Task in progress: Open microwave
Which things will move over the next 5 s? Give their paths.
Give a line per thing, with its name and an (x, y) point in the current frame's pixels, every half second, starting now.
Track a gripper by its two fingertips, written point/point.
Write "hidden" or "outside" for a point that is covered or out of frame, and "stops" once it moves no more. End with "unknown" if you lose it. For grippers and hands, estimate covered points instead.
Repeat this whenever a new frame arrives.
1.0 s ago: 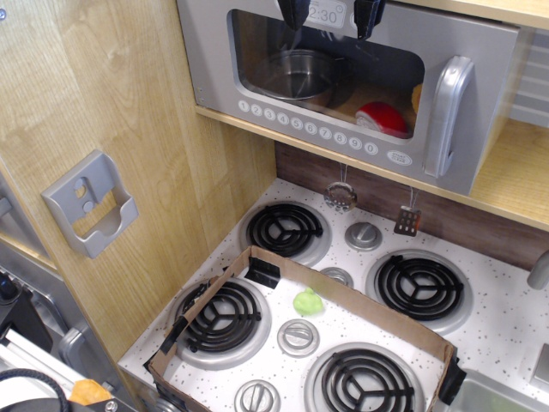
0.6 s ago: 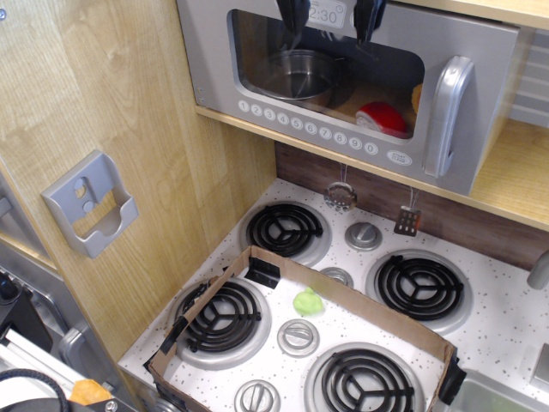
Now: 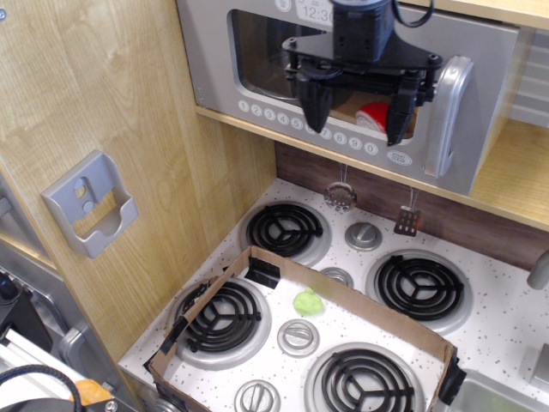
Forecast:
grey microwave door: (341, 80) (341, 80) (341, 80) (341, 80) (339, 83) (332, 92) (326, 100) (330, 98) stops
black robot gripper: (317, 132)/(392, 145) (367, 142)/(446, 161) (395, 125)/(468, 144) (400, 111)/(464, 127) (396, 114)/(459, 127) (379, 144)/(452, 154) (362, 174)/(446, 181) (449, 202)/(532, 215) outside (540, 159)/(547, 185) (496, 138)/(547, 167)

